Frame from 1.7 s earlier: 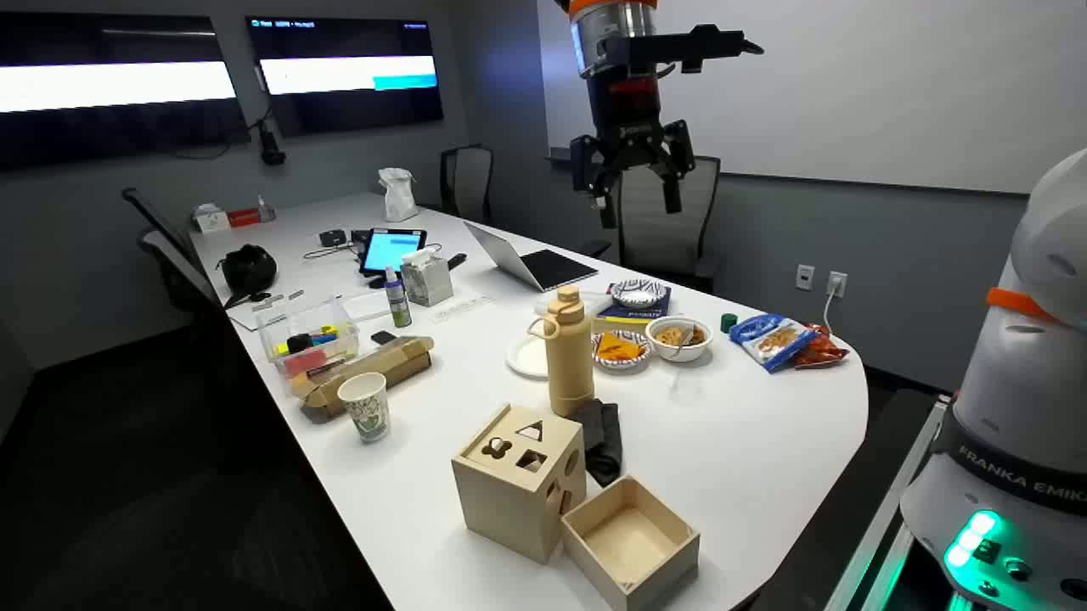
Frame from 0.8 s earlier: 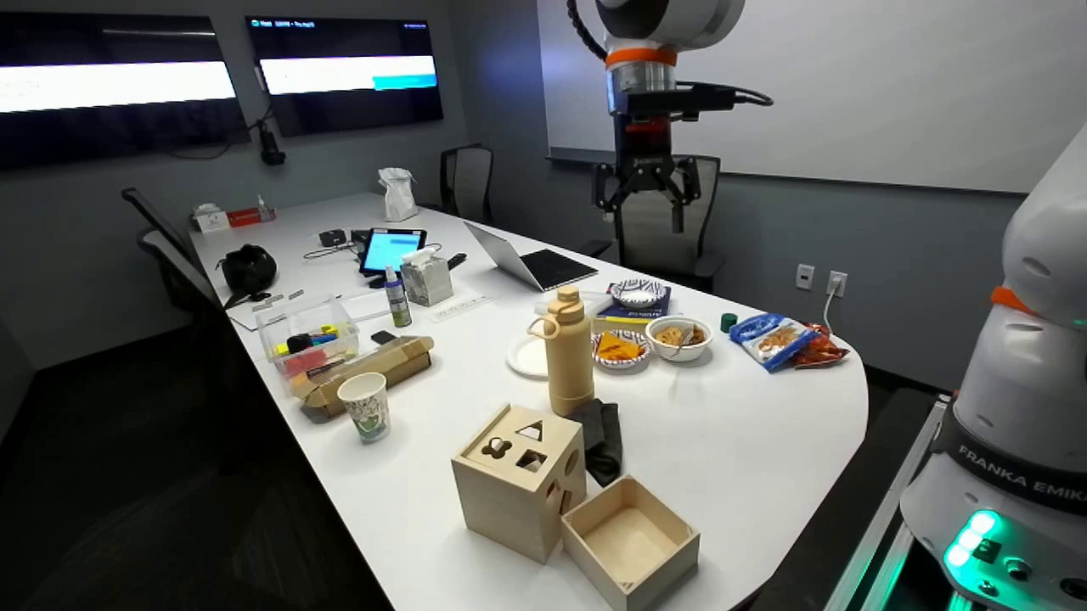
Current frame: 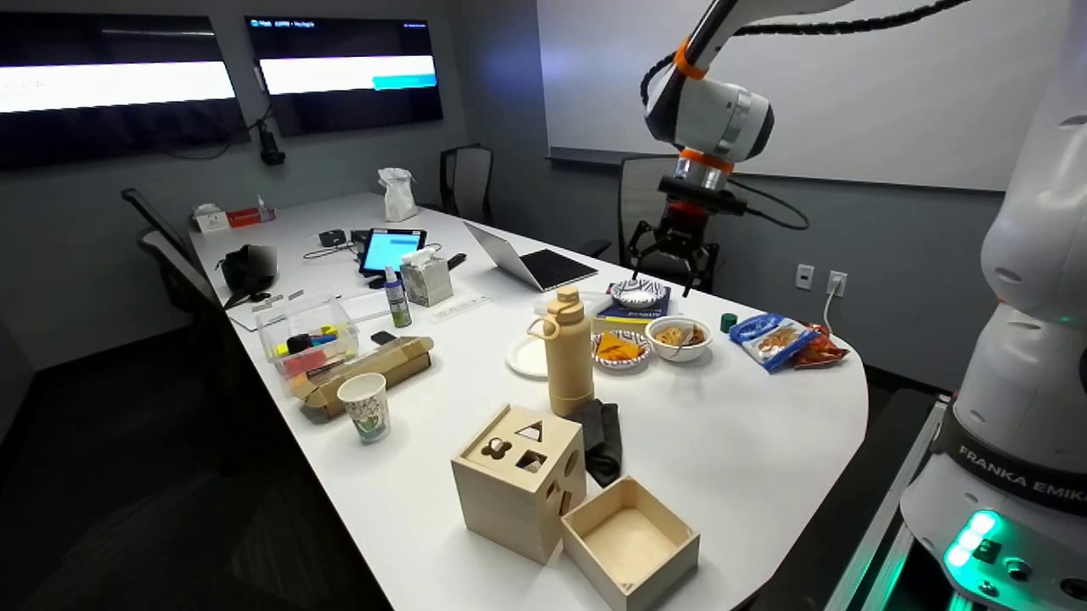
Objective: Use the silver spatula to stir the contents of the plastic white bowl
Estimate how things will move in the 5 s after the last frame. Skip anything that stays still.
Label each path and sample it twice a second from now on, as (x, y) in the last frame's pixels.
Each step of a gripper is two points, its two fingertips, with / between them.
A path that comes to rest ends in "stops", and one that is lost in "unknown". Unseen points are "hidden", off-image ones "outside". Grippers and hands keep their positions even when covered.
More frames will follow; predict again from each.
silver spatula: (679, 348) (679, 348) (679, 348) (679, 348) (679, 348) (679, 348) (676, 348) (674, 344) (674, 335) (673, 323) (671, 319)
gripper: (683, 297)/(637, 282) (692, 329)/(650, 311) (700, 349)/(659, 331) (690, 359)/(651, 340) (688, 366)/(650, 347) (681, 370)/(653, 356) (670, 366)/(664, 363) (667, 361)/(666, 361) (667, 339)/(665, 339) (680, 321)/(678, 320) (668, 327)/(666, 326)

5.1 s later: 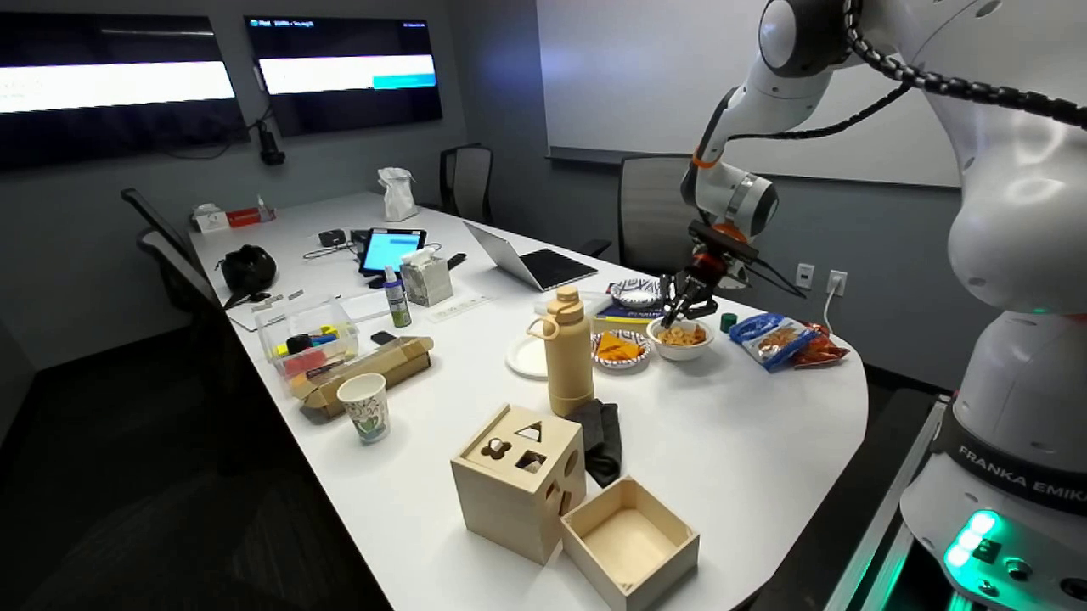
silver spatula: (671, 319) (678, 319) (678, 314) (675, 313) (671, 316) (676, 307) (681, 298) (681, 316) stops
gripper: (668, 328)/(666, 327) (677, 326)/(676, 326) (682, 320)/(680, 320) (670, 311)/(668, 310) (667, 313)/(665, 312) (676, 293)/(675, 292) (675, 289)/(674, 289) (675, 311)/(674, 310) stops

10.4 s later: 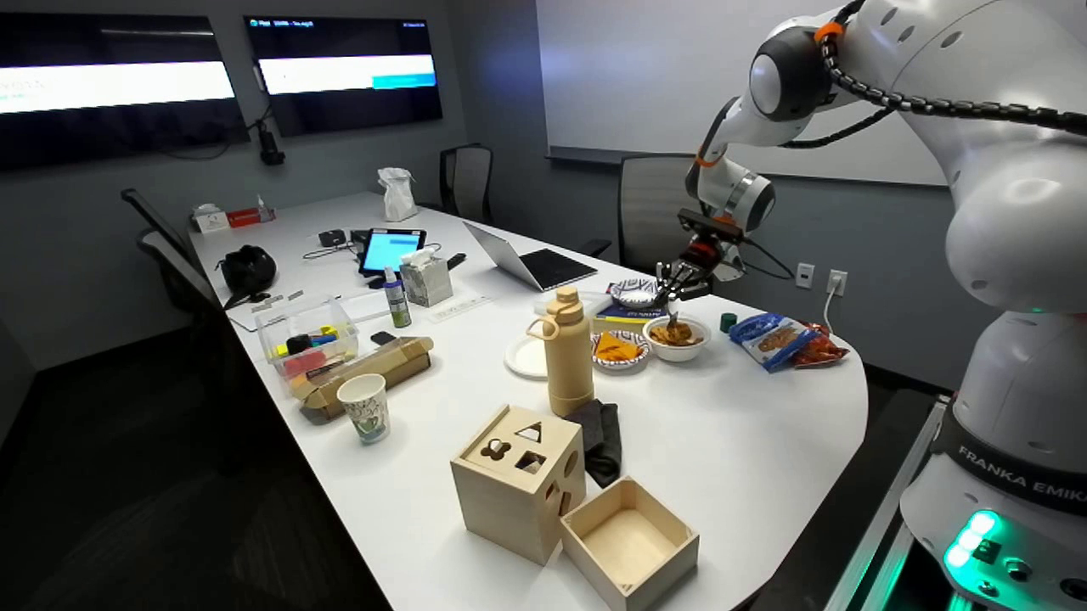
silver spatula: (669, 314) (671, 313) (674, 312) (672, 313) (667, 316) (667, 316) (667, 319) (665, 324) (664, 329) stops
gripper: (660, 307)/(659, 306) (664, 301)/(663, 300) (667, 302)/(666, 301) (660, 309)/(659, 308) (648, 314)/(647, 314) (646, 314)/(645, 314) (643, 318)/(642, 318) (643, 323)/(638, 323) (652, 323)/(630, 319) (656, 321)/(627, 315) (656, 311)/(624, 303)

